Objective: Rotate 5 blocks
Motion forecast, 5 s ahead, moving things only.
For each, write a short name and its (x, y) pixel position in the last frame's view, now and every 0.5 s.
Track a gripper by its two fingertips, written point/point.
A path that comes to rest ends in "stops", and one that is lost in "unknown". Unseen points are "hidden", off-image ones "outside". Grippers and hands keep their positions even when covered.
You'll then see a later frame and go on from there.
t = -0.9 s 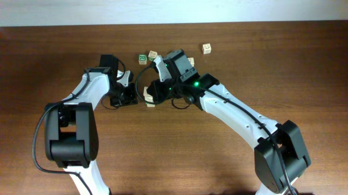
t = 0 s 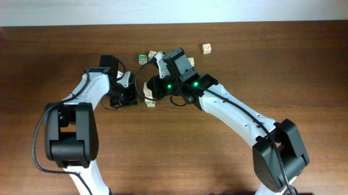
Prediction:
robot's left gripper: (136, 102)/(136, 102) (134, 98)/(134, 98) (95, 84)/(124, 81) (94, 86)/(124, 83) (94, 86)/(123, 83) (94, 86)/(123, 83) (94, 86)/(123, 83) (94, 86)/(123, 83) (73, 77)/(109, 78) (78, 108)/(112, 111) (88, 120)/(118, 125)
robot's right gripper: (148, 86)/(148, 86) (146, 77)/(148, 77) (203, 80)/(224, 73) (258, 139)/(292, 122) (264, 95)/(301, 94) (241, 120)/(269, 117) stops

